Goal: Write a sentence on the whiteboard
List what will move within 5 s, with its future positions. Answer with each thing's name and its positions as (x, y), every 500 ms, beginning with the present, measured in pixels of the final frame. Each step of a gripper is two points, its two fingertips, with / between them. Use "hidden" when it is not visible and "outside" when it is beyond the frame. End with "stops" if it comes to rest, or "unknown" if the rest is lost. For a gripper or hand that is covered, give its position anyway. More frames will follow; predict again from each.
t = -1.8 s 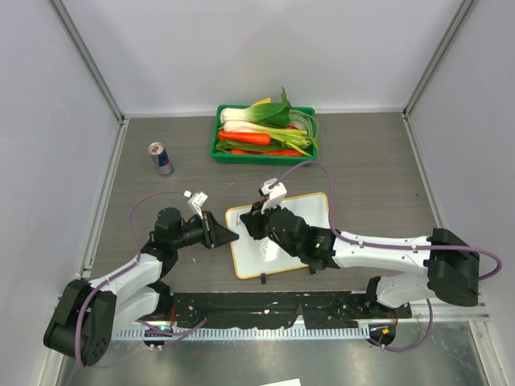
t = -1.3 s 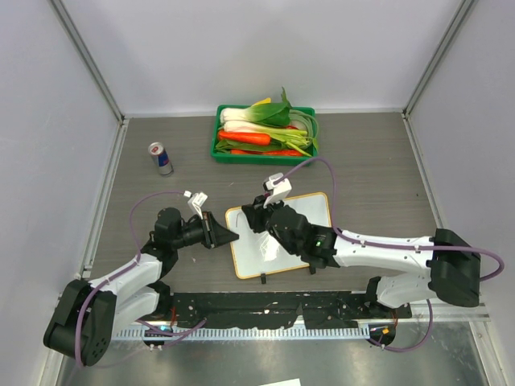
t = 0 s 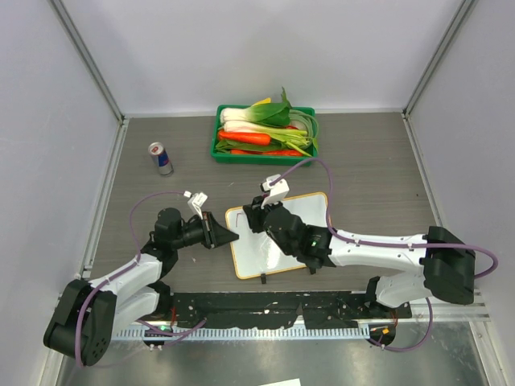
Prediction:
magenta marker: (253, 203) (253, 205) (252, 208) (253, 210) (256, 211) (255, 210) (258, 206) (259, 205) (261, 207) (262, 209) (262, 211)
robot's right gripper: (246, 206)/(250, 204) (246, 208)/(250, 207) (242, 212)/(245, 211) (247, 212)/(251, 211) (248, 216)/(251, 215) (242, 217)/(245, 215) (251, 203)/(254, 202) (249, 208)/(253, 207) (253, 209)/(256, 208) (253, 212)/(257, 210) (253, 214)/(256, 213)

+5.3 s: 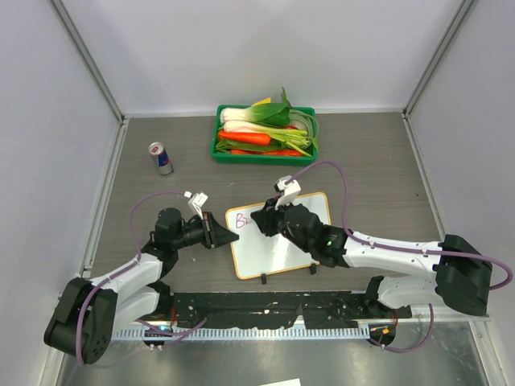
magenta marker: (262, 210) (264, 206) (267, 206) (269, 206) (269, 205) (268, 206) (268, 207) (269, 207) (268, 205) (267, 202) (270, 200)
robot's right gripper: (253, 213)/(257, 211) (255, 209)/(259, 208) (259, 208)/(262, 207) (260, 210)/(263, 209) (261, 206)/(265, 205) (260, 208)/(263, 207) (259, 212)/(263, 211) (259, 214)/(263, 213) (258, 204)/(261, 203) stops

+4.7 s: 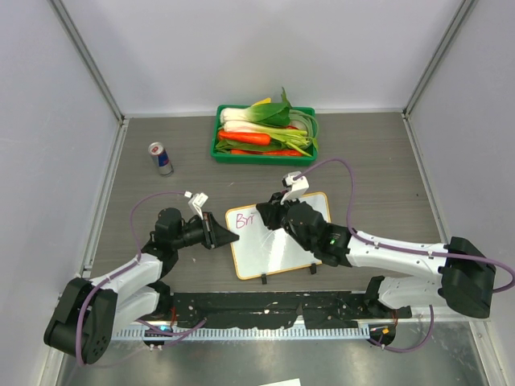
magenta marker: (267, 202) (271, 200) (272, 204) (271, 206) (270, 208) (271, 208) (272, 206) (272, 205) (272, 209) (272, 212) (270, 213)
robot's right gripper: (259, 204)/(263, 203) (261, 203)/(265, 202) (264, 207)/(268, 206) (262, 208)/(266, 207) (261, 211)/(265, 210) (262, 211)/(266, 210) (265, 208)/(268, 207) (264, 207)/(268, 206) (265, 212)/(268, 211) (264, 216)/(268, 215) (259, 219)/(262, 217)

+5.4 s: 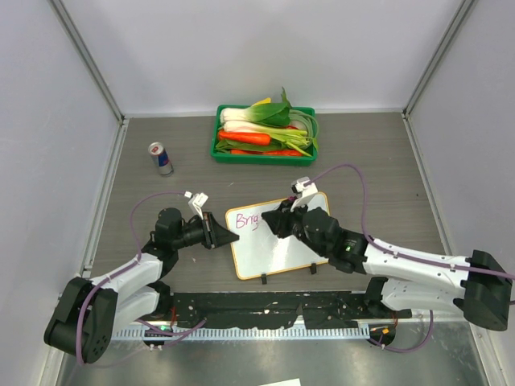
magenta marker: (274, 210) (277, 196) (275, 197) (274, 199) (274, 205) (275, 206) (277, 205) (279, 204) (280, 206) (284, 201) (283, 201)
robot's right gripper: (263, 214)/(267, 213) (267, 200)/(271, 199) (265, 198)/(269, 197) (266, 202)/(269, 201) (266, 209)/(269, 208) (266, 210)/(269, 209) (268, 206)/(271, 205) (270, 206)/(274, 205) (271, 210)/(275, 209) (273, 203)/(277, 202) (273, 203)/(276, 203)

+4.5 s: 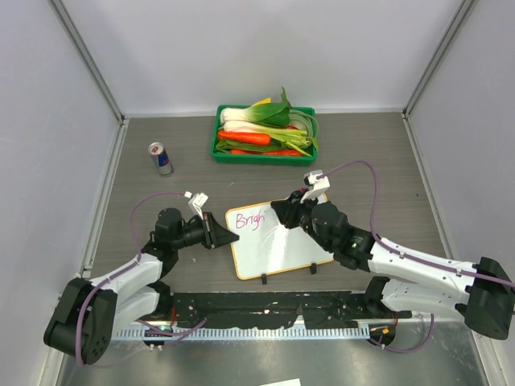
magenta marker: (284, 200) (283, 201) (282, 202) (283, 201) (285, 199) (283, 199) (283, 202) (284, 206) (286, 206) (293, 203) (297, 200)
robot's right gripper: (273, 202)/(277, 201) (273, 203)/(276, 203) (271, 205)/(275, 204) (277, 203)/(281, 202) (276, 203)/(280, 202) (273, 202)/(277, 201) (274, 205)/(277, 205) (274, 209)/(278, 208) (276, 210)/(280, 209) (281, 205)/(285, 204) (287, 203)/(291, 202)

